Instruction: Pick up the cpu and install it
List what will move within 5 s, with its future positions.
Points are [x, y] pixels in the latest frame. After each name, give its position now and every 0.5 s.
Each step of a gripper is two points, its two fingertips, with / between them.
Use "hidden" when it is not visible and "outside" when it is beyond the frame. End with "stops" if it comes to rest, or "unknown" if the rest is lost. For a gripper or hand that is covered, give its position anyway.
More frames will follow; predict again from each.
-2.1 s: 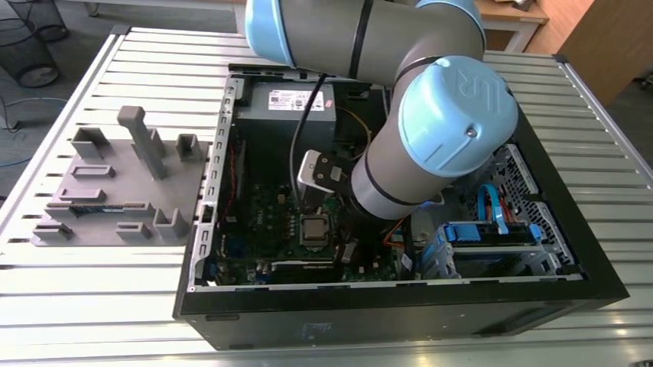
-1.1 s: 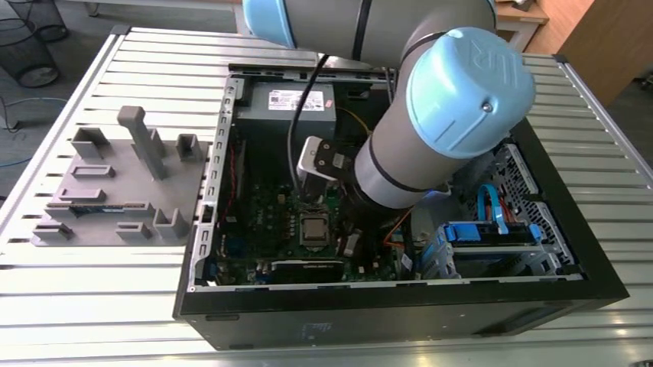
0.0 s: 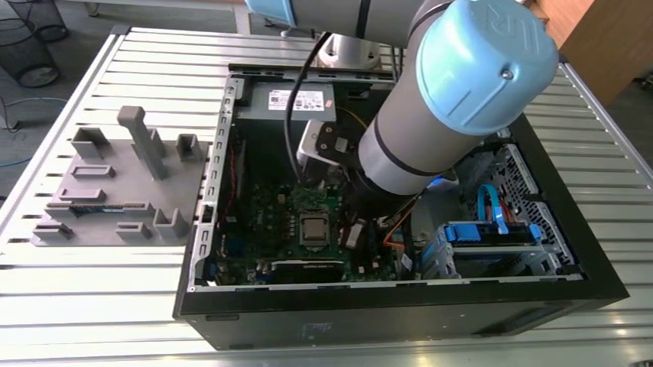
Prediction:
gripper: [343, 226]/[342, 226] [344, 225]/[344, 225] [346, 223]/[346, 224] [348, 222]/[348, 222] [349, 221]/[348, 221] [349, 218]/[349, 218] [350, 215]/[350, 215] [351, 212]/[350, 212] [351, 210]/[351, 210] [349, 207]/[349, 208] [343, 206]/[343, 206]

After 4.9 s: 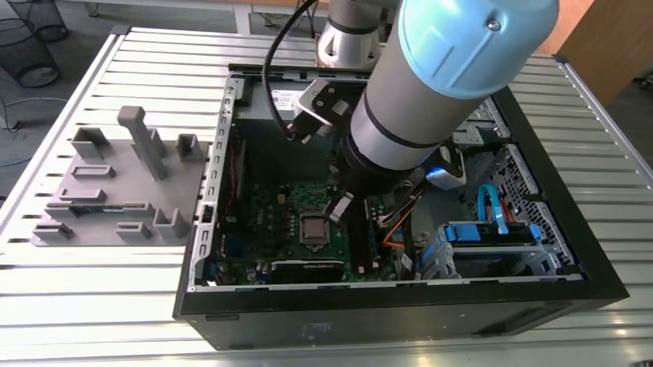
gripper: [344, 206]/[344, 206] [342, 206]/[342, 206] [345, 206]/[344, 206] [346, 205]/[345, 206] [346, 205]/[346, 205] [347, 203]/[346, 204] [348, 202]/[348, 202] [349, 202]/[349, 202] [350, 198]/[349, 199] [350, 195]/[350, 195] [349, 190]/[349, 191]

